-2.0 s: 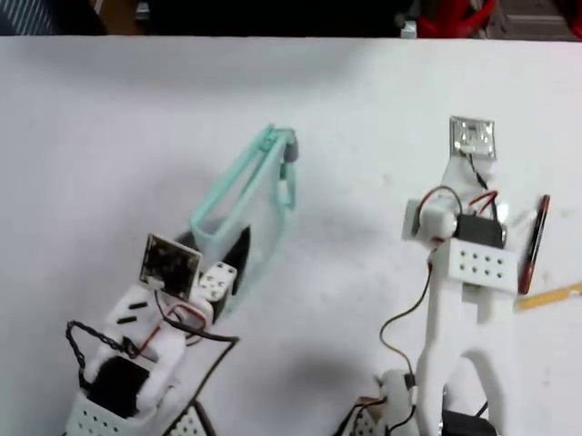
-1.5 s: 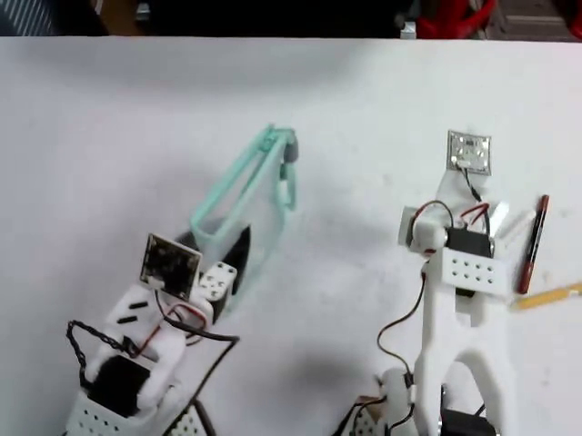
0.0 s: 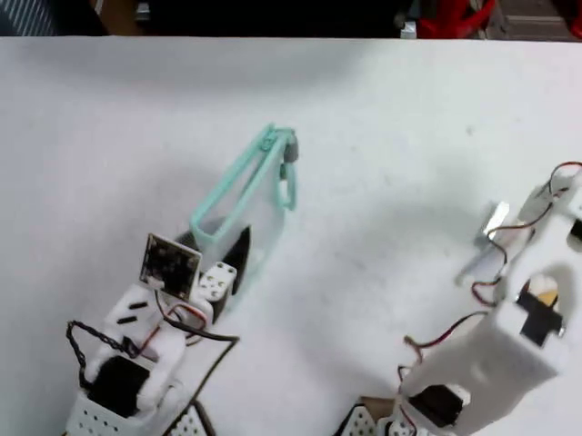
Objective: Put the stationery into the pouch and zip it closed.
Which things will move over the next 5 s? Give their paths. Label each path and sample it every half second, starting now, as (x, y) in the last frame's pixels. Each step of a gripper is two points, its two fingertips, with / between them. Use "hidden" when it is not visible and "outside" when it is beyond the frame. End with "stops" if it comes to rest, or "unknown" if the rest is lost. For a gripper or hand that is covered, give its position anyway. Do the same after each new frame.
red and black pen: (534, 244) (534, 244) (534, 244) hidden hidden (552, 232) (544, 221) (510, 186) (472, 209) (420, 190) (360, 165)
right gripper: (530, 217)/(564, 234) (535, 210)/(565, 228) (531, 199)/(561, 215) (534, 201)/(557, 213) (546, 201)/(563, 210) (563, 198)/(573, 203) (557, 175)/(568, 180) (517, 143)/(528, 146) (478, 150)/(490, 152) (413, 141)/(431, 138) (362, 118)/(383, 109)

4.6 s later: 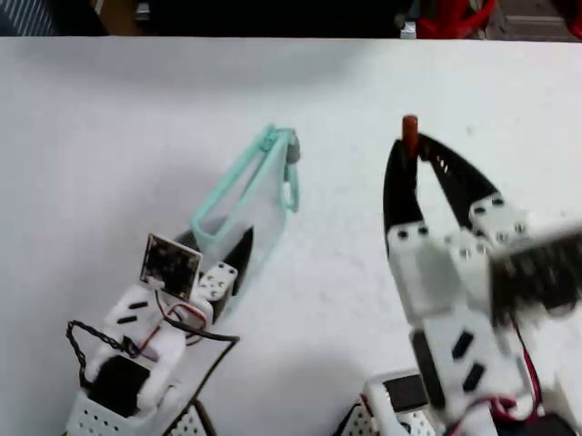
red and black pen: (408, 184) (344, 159) (244, 122) (217, 102) (229, 114) hidden hidden hidden hidden hidden hidden
right gripper: (398, 139)/(418, 134) (351, 109)/(372, 99) (235, 71)/(255, 59) (196, 52)/(214, 43) (207, 70)/(224, 62) (218, 92)/(242, 80) (235, 107)/(272, 87) (252, 122)/(301, 95) (345, 159)/(396, 150) (380, 183)/(427, 180) (397, 202)/(438, 201)

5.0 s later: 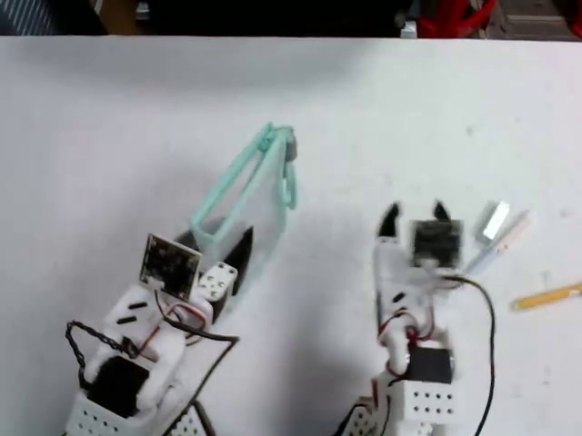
yellow mechanical pencil: (556, 295) (556, 295) hidden hidden (556, 295) (556, 294) (561, 276) (565, 252) (556, 238) (547, 224) (533, 217)
right gripper: (397, 202)/(438, 201) (492, 215)/(524, 233) (537, 253)/(568, 276) (552, 267)/(574, 290) (567, 281)/(580, 304) (575, 281)/(580, 296) outside outside outside outside outside

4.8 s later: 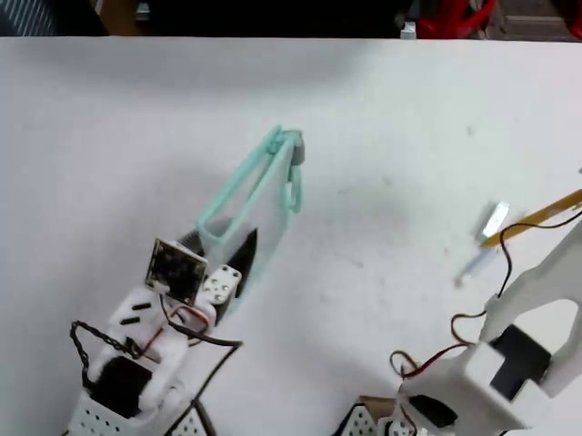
yellow mechanical pencil: (541, 215) (521, 219) (466, 204) (432, 172) (398, 140) (357, 116) (290, 126) (262, 136) (243, 157) hidden hidden
right gripper: outside (559, 183)/(571, 191) (481, 154)/(500, 157) (451, 130)/(473, 132) (421, 105)/(446, 108) (381, 85)/(407, 86) (297, 80)/(319, 76) (264, 85)/(283, 79) (232, 119)/(253, 106) (231, 125)/(281, 97) (291, 133)/(340, 118)

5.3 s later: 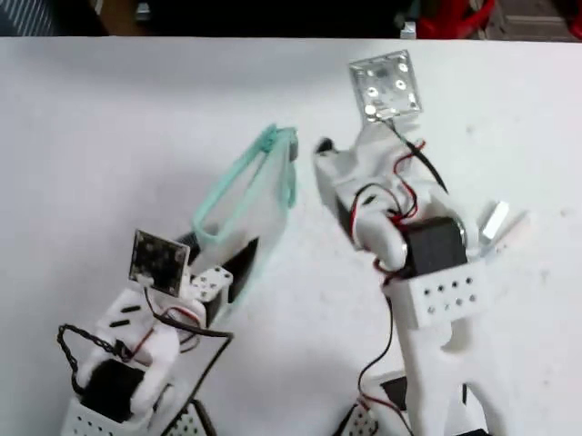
small translucent lead case: (493, 223) (493, 223) (493, 223) (493, 223) hidden hidden hidden hidden (485, 213) hidden hidden
right gripper: (326, 138)/(375, 130) (377, 203)/(421, 201) (390, 228)/(432, 228) (403, 229)/(444, 231) (435, 225)/(475, 234) (473, 217)/(510, 235) (484, 206)/(517, 223) (479, 206)/(508, 221) (479, 203)/(497, 213) (455, 202)/(475, 209) (419, 196)/(440, 199)

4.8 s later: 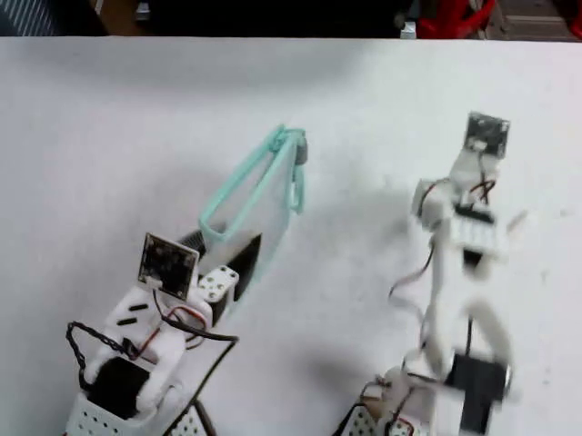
mesh pouch with teal zipper: (256, 209) (256, 209) (256, 209) (256, 209) (256, 209) (256, 209) (267, 215) (270, 216) (264, 212) (261, 212) (259, 212)
small translucent lead case: hidden (387, 195) (347, 174) (249, 145) (223, 155) (228, 163) (252, 161) (261, 161) (256, 149) (250, 148) (243, 149)
right gripper: (441, 201)/(461, 206) (386, 189)/(407, 188) (330, 164)/(354, 152) (224, 137)/(248, 117) (197, 148)/(217, 129) (206, 159)/(226, 141) (234, 159)/(254, 142) (244, 160)/(264, 144) (249, 158)/(267, 141) (246, 159)/(263, 142) (240, 160)/(257, 144)

